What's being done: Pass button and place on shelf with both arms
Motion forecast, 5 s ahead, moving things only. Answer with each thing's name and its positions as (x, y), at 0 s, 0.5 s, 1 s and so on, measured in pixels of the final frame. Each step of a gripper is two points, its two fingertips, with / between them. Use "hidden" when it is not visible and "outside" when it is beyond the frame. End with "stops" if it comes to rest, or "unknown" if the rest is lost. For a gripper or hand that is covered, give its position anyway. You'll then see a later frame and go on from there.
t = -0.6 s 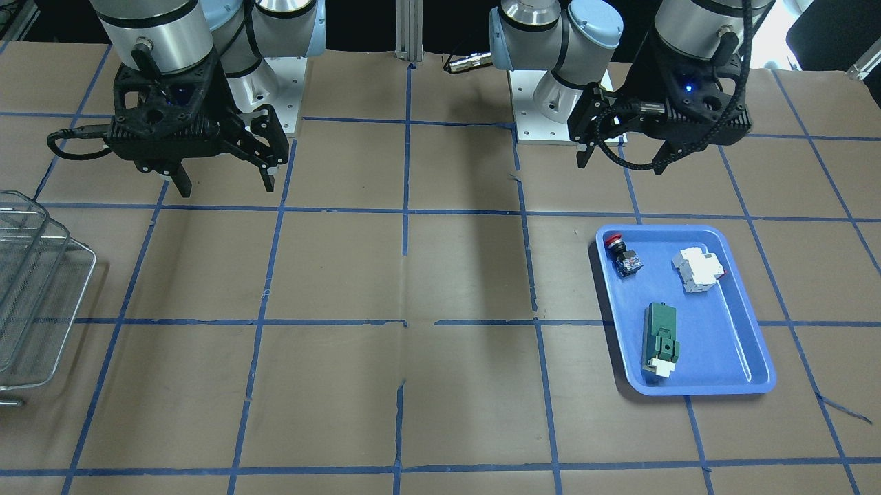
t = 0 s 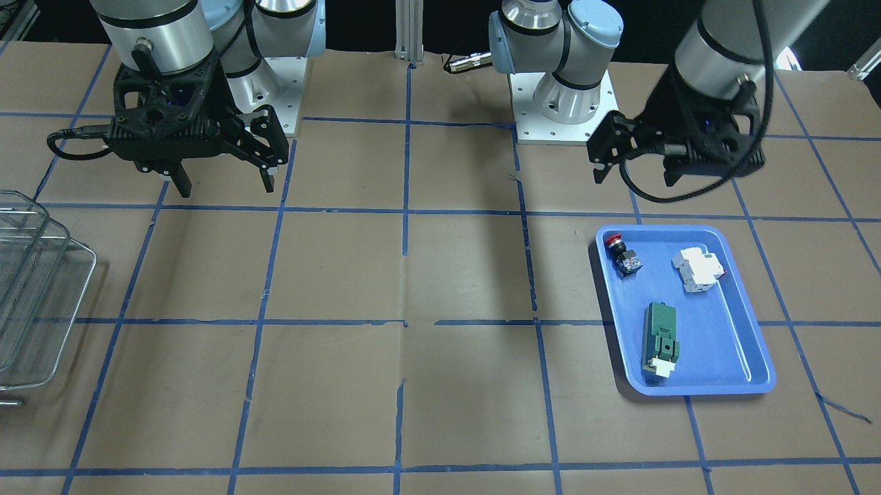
red push button: (622, 254) (622, 254) (622, 254) (623, 254) (629, 255) (634, 255) (622, 253) (546, 238) (470, 223) (405, 209) (363, 194)
robot's left gripper: (665, 182)/(603, 179) (689, 225)/(642, 230) (667, 262)/(626, 268) (658, 269)/(618, 274) (653, 270)/(615, 276) (636, 268)/(613, 272) (650, 274)/(632, 277) (644, 265)/(626, 273) (525, 243)/(510, 257) (416, 212)/(403, 229) (382, 199)/(370, 217)
robot's right gripper: (265, 188)/(190, 192) (266, 188)/(191, 192) (265, 188)/(189, 192) (252, 189)/(176, 194) (208, 192)/(129, 194) (100, 187)/(18, 186) (84, 176)/(20, 186) (155, 157)/(113, 182) (214, 144)/(185, 178) (258, 133)/(236, 173) (262, 145)/(244, 183)

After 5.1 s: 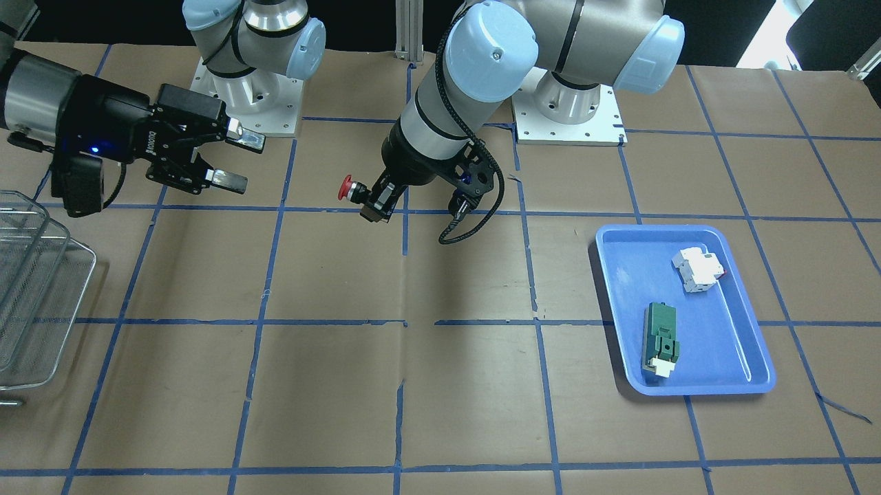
red push button: (358, 193) (339, 189) (321, 185) (304, 182) (304, 182) (304, 181) (303, 179) (251, 203) (179, 227) (38, 239) hidden
robot's left gripper: (381, 200)/(369, 217) (349, 196)/(337, 214) (329, 190)/(317, 209) (328, 190)/(316, 208) (328, 190)/(316, 208) (329, 190)/(316, 208) (337, 178)/(313, 211) (364, 174)/(335, 211) (487, 182)/(450, 209) (615, 189)/(563, 201) (652, 199)/(591, 203)
robot's right gripper: (263, 146)/(247, 183) (294, 152)/(280, 178) (304, 155)/(290, 180) (299, 159)/(285, 187) (301, 161)/(288, 186) (305, 164)/(298, 178) (304, 164)/(297, 178) (286, 168)/(276, 182) (181, 202)/(157, 210) (39, 215)/(4, 214) outside

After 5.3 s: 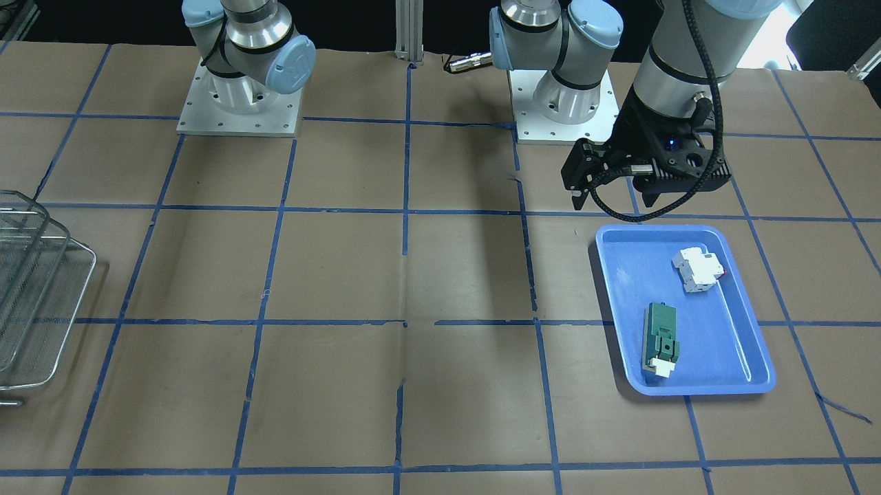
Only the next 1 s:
robot's right gripper: outside outside (44, 220)/outside

